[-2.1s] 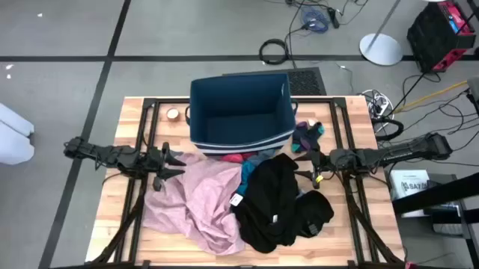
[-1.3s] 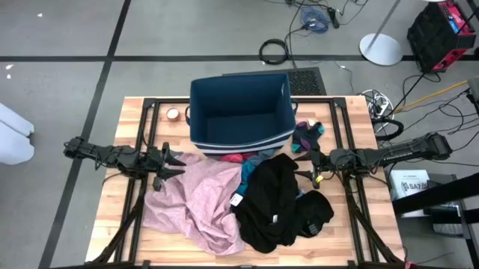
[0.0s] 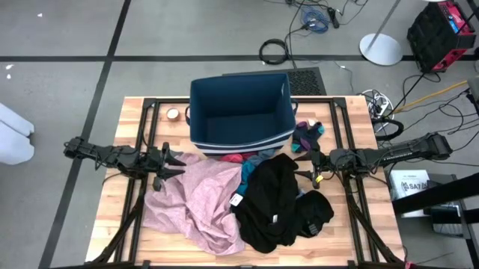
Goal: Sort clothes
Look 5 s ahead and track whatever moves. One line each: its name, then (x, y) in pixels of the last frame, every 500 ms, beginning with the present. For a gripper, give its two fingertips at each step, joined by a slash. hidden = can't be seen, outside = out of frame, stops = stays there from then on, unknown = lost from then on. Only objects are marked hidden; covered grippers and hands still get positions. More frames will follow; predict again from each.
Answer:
robot's left gripper: (186, 166)/(185, 172) (186, 166)/(185, 172) (186, 166)/(185, 172) (186, 166)/(185, 172) (186, 166)/(185, 172) (186, 166)/(185, 172) (186, 165)/(185, 172) (184, 158)/(182, 165) (185, 147)/(185, 155) (201, 169)/(199, 177) (209, 191)/(208, 199)
robot's right gripper: (293, 171)/(293, 160) (293, 171)/(293, 160) (293, 171)/(293, 160) (293, 171)/(293, 160) (292, 170)/(293, 161) (292, 169)/(293, 161) (291, 169)/(293, 161) (291, 161)/(292, 154) (297, 148)/(296, 137) (295, 163)/(290, 151) (293, 198)/(287, 188)

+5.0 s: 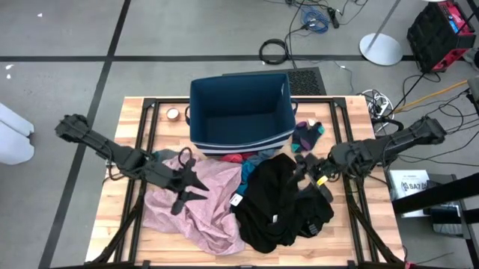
robot's left gripper: (209, 191)/(208, 199) (215, 191)/(215, 199) (220, 188)/(219, 196) (220, 188)/(220, 196) (219, 191)/(219, 199) (218, 191)/(218, 199) (219, 191)/(218, 199) (225, 180)/(228, 187) (233, 157)/(238, 161) (239, 160)/(243, 163) (241, 173)/(241, 174)
robot's right gripper: (293, 198)/(287, 188) (307, 192)/(311, 184) (306, 162)/(313, 156) (308, 144)/(317, 139) (305, 147)/(313, 141) (305, 155)/(312, 147) (302, 172)/(307, 165) (292, 185)/(297, 178) (291, 194)/(295, 186) (291, 195)/(295, 186) (292, 198)/(295, 189)

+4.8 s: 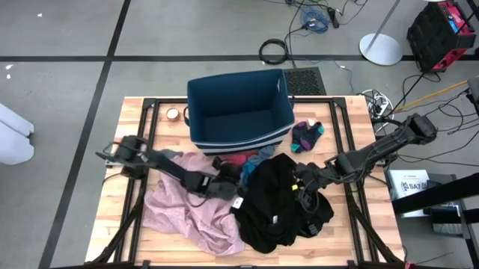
hot pink sock: (232, 160) (232, 161) (231, 161) (231, 161) (231, 161) (231, 161) (232, 161) (233, 162) (235, 164) (239, 172) (243, 175)
robot's left gripper: (244, 168)/(244, 168) (234, 179)/(234, 179) (209, 226)/(209, 226) (205, 246)/(205, 248) (238, 176)/(240, 179) (234, 167)/(235, 168) (231, 156)/(237, 164) (230, 164)/(234, 169) (235, 167)/(235, 168) (239, 174)/(239, 174) (250, 172)/(250, 173)
robot's right gripper: (291, 196)/(295, 187) (287, 200)/(289, 190) (287, 202)/(288, 192) (287, 202)/(288, 192) (287, 202)/(288, 192) (287, 202)/(288, 192) (287, 202)/(288, 192) (287, 201)/(288, 192) (286, 201)/(288, 191) (276, 202)/(273, 190) (262, 187)/(261, 173)

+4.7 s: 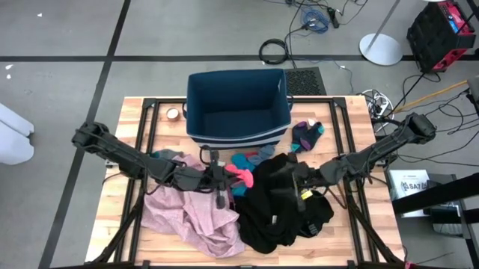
hot pink sock: (241, 176) (244, 175) (248, 174) (263, 175) (277, 158) (273, 136) (263, 118) (254, 101) (247, 98) (246, 117) (246, 117)
robot's left gripper: (244, 177)/(244, 177) (252, 173)/(252, 174) (253, 175)/(253, 177) (248, 178)/(249, 187) (228, 164)/(230, 173) (215, 166)/(218, 174) (216, 168)/(219, 176) (216, 170)/(219, 177) (216, 170)/(218, 177) (216, 173)/(219, 181) (231, 173)/(233, 181)
robot's right gripper: (270, 191)/(268, 177) (257, 185)/(258, 171) (250, 175)/(250, 174) (265, 170)/(265, 169) (284, 154)/(284, 154) (278, 116)/(278, 116) (249, 89)/(249, 89) (245, 87)/(245, 86) (246, 86)/(250, 77) (266, 128)/(268, 117) (287, 172)/(288, 162)

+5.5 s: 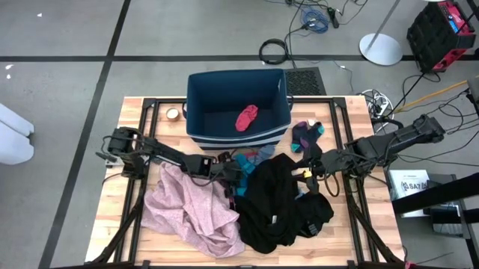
turquoise garment: (242, 175) (240, 181) (239, 187) (236, 192) (228, 192) (223, 192) (221, 194) (219, 195) (215, 198) stops
robot's left gripper: (240, 175)/(241, 179) (248, 187)/(248, 188) (257, 184)/(257, 184) (217, 194)/(217, 194) (199, 183)/(200, 189) (220, 181)/(218, 191) (250, 168)/(251, 177) (244, 171)/(246, 179) (220, 186)/(220, 187) (228, 182)/(228, 189) (245, 165)/(246, 172)

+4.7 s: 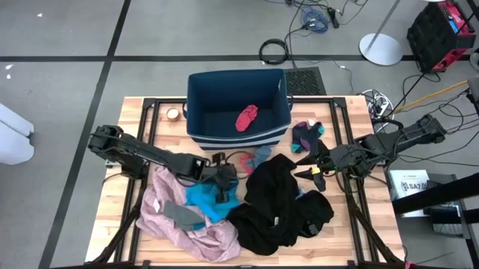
hot pink sock: (248, 163) (248, 163) hidden hidden (245, 172) (240, 189) (226, 199) stops
slate blue sock: (259, 157) (259, 157) (260, 155) (252, 160) (245, 165) (244, 172) (239, 169) stops
robot's left gripper: (235, 175)/(236, 183) (244, 162)/(244, 169) (249, 165)/(249, 172) (241, 174)/(241, 175) (248, 164)/(248, 164) (236, 197)/(235, 198) (199, 193)/(199, 196) (225, 204)/(223, 207) (220, 196)/(220, 199) (217, 191)/(217, 195) (219, 189)/(220, 198)

